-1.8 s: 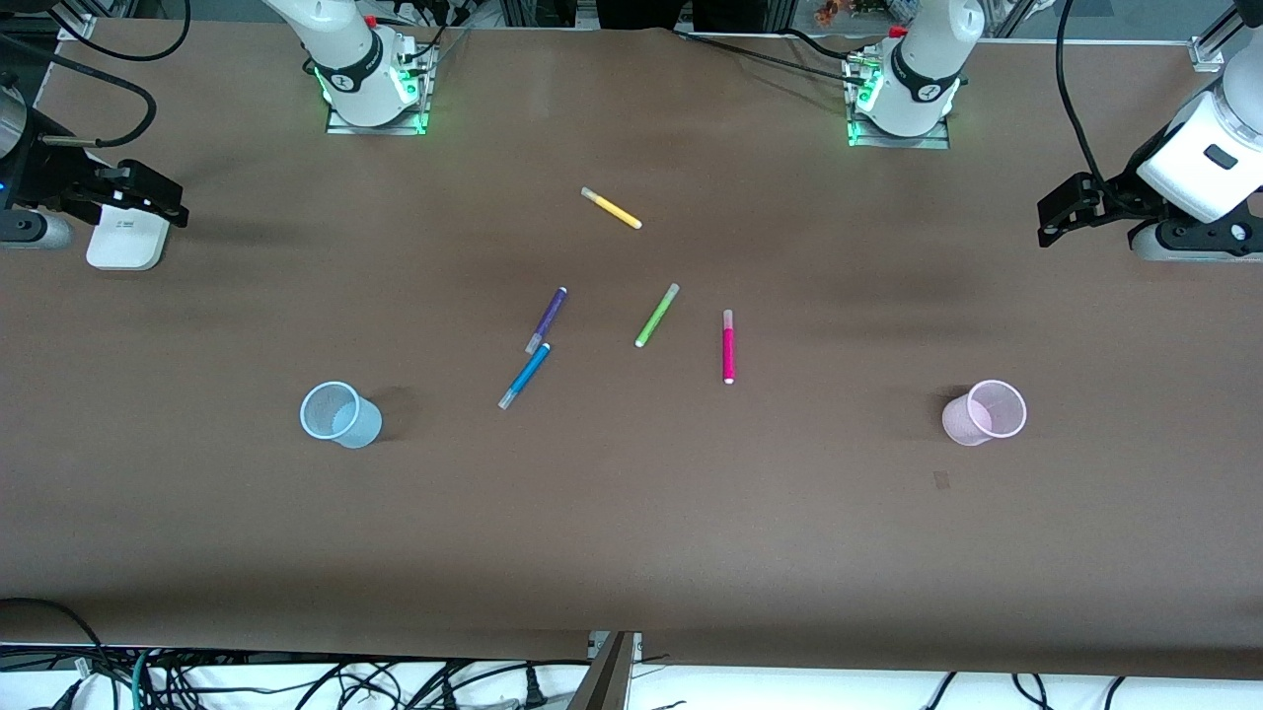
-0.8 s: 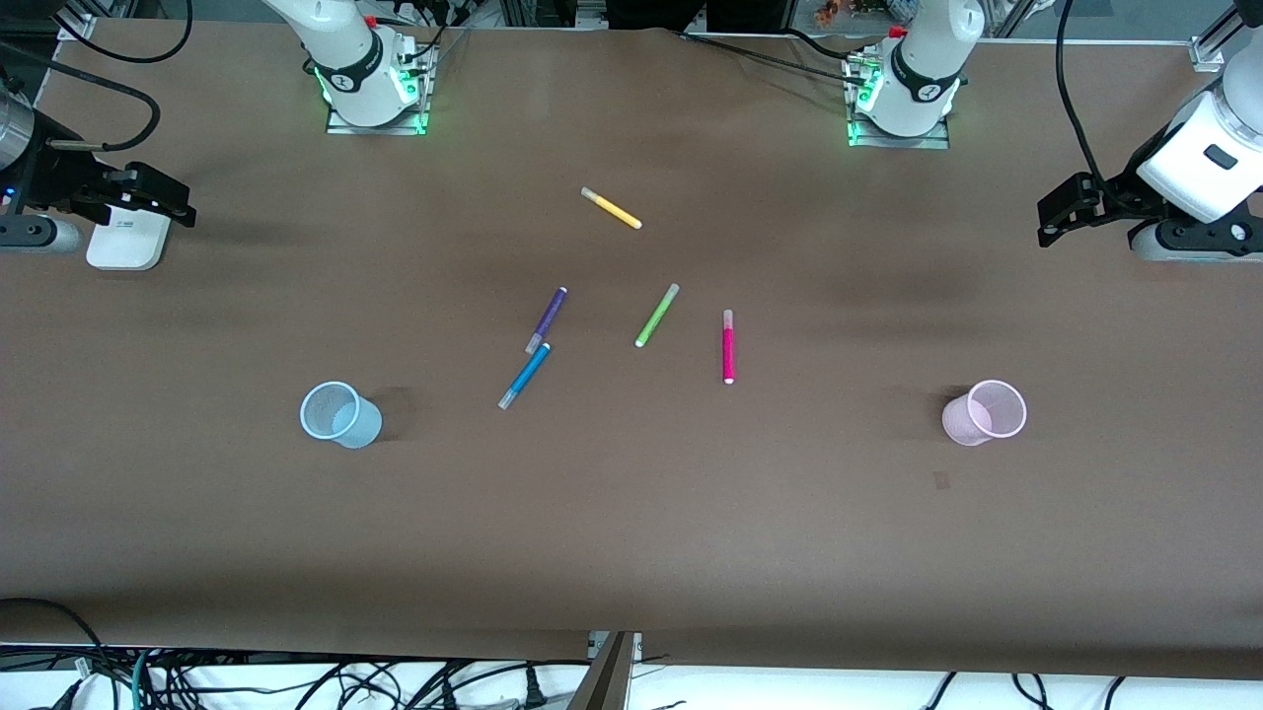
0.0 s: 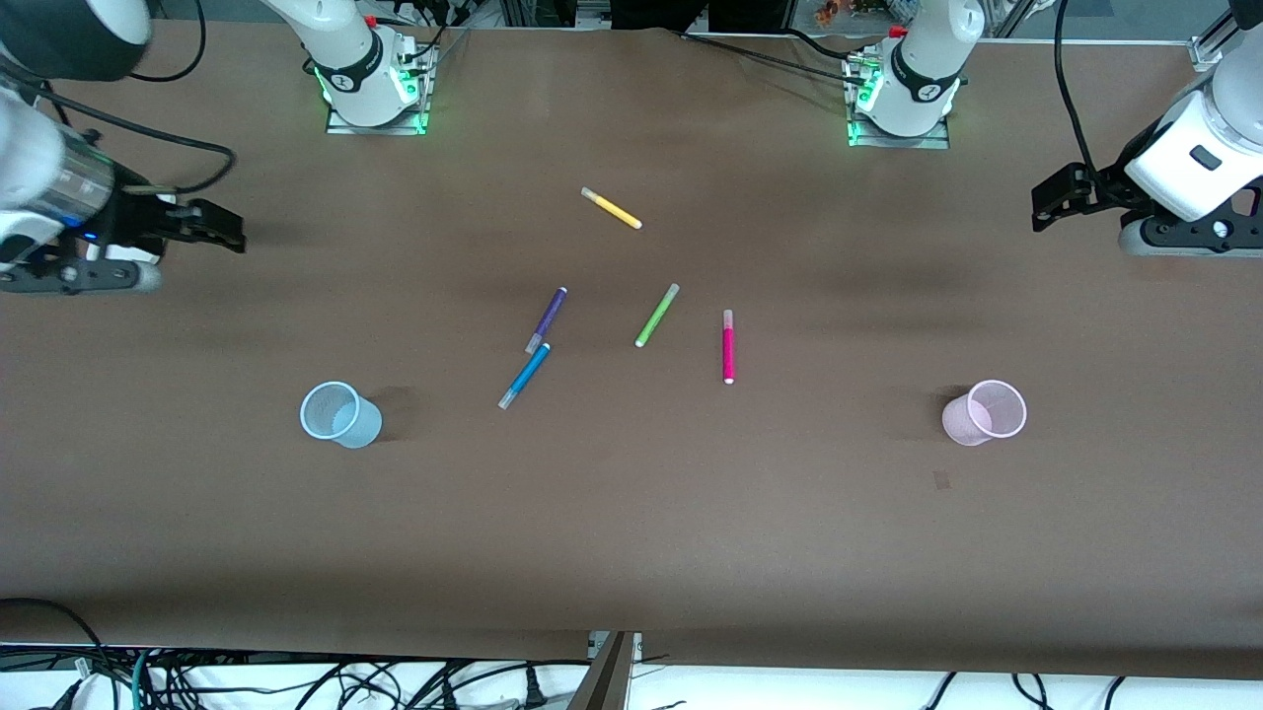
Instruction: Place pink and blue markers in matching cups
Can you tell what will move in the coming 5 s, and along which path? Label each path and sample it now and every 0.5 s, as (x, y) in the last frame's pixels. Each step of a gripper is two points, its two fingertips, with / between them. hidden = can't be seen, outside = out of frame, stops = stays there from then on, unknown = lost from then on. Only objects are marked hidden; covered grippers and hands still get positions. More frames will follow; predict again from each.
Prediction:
blue marker: (525, 377) (525, 377) (525, 377) (525, 377) (525, 377) (525, 377) (528, 379) (530, 382) (505, 386) (431, 381) (372, 381)
robot's left gripper: (1036, 222)/(1118, 224) (1005, 187)/(1085, 192) (953, 202)/(1028, 215) (915, 242)/(983, 257) (842, 294)/(903, 309) (774, 308)/(827, 324) (729, 306)/(778, 318) (703, 301)/(751, 314) (709, 314)/(741, 323) (717, 317)/(731, 321) (720, 318)/(729, 320)
robot's right gripper: (165, 249)/(240, 247) (300, 312)/(367, 318) (382, 363)/(440, 377) (463, 380)/(513, 399) (486, 385)/(530, 404) (501, 378)/(543, 396) (508, 379)/(540, 393) (526, 380)/(538, 385) (511, 387)/(519, 391) (418, 381)/(427, 384) (349, 382)/(355, 386)

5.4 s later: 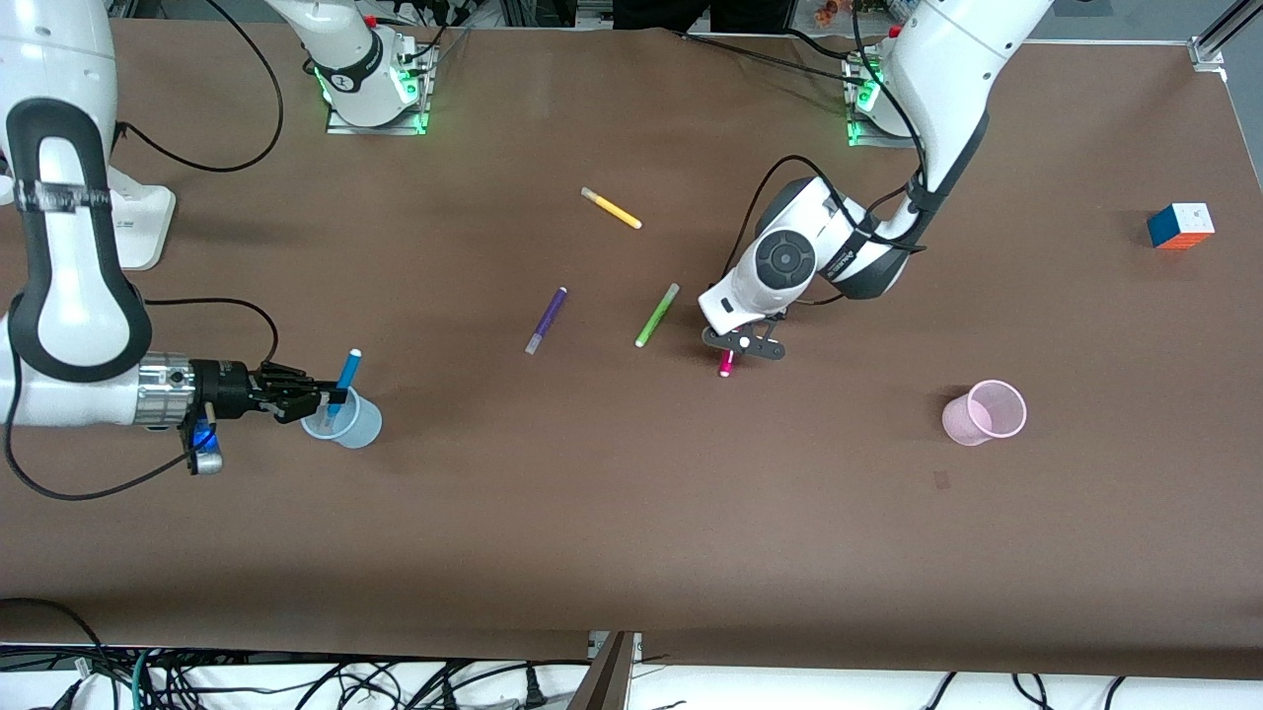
blue marker: (341, 387) (340, 391) (333, 395) (338, 415) stops
pink marker: (734, 345) (805, 340) (888, 348) (961, 362) (1009, 374) (1030, 385) (1015, 402) (998, 412) stops
robot's left gripper: (732, 309)/(741, 312) (814, 298)/(823, 302) (926, 311)/(933, 319) (1004, 328)/(1010, 338) (1042, 357)/(1046, 368) (1062, 366)/(1065, 378) (1053, 379)/(1055, 392) (1042, 361)/(1055, 414) (1021, 327)/(1059, 382) (988, 305)/(1047, 340) (999, 296)/(1072, 317)
robot's right gripper: (342, 390)/(345, 395) (342, 392)/(344, 397) (337, 390)/(338, 396) (334, 384)/(335, 407) (286, 383)/(300, 408) (195, 368)/(250, 374) (111, 270)/(185, 274) (102, 234)/(178, 238) (106, 234)/(182, 238) (108, 217)/(184, 221) (106, 193)/(183, 195)

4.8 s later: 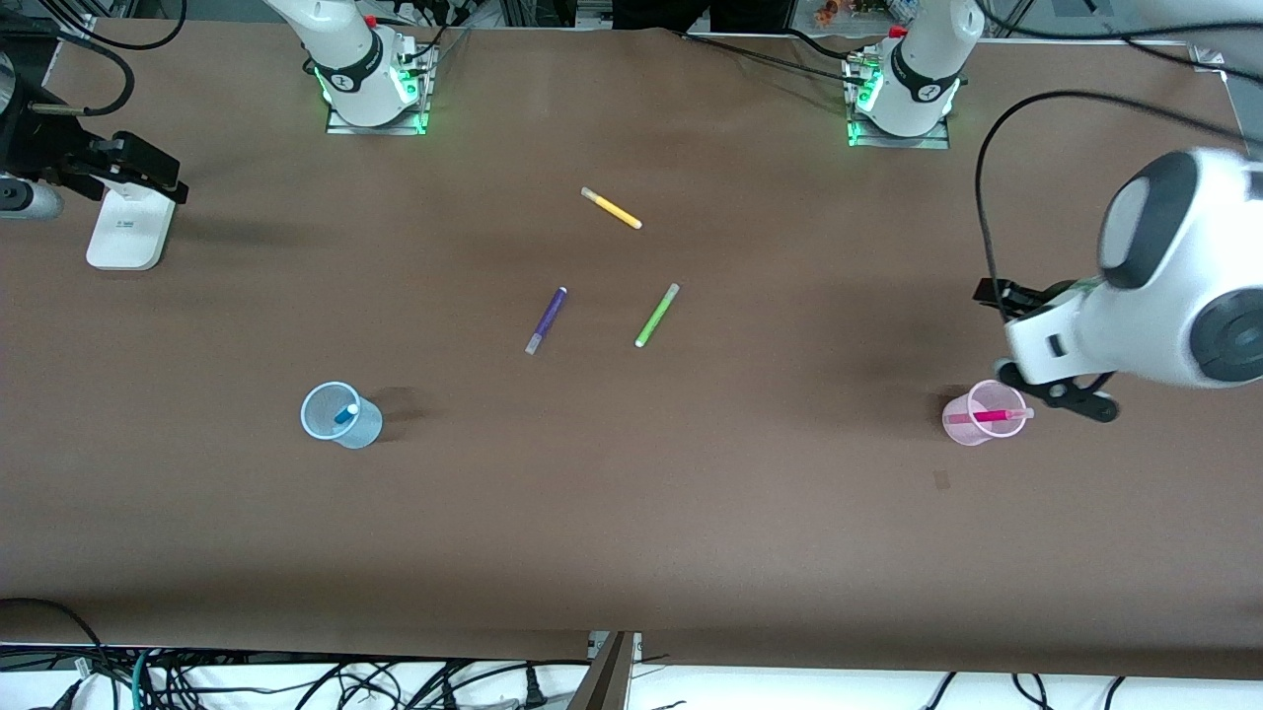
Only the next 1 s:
robot's left gripper: (986, 296)/(1053, 322) (1013, 298)/(1095, 313) (1071, 281)/(1159, 289)

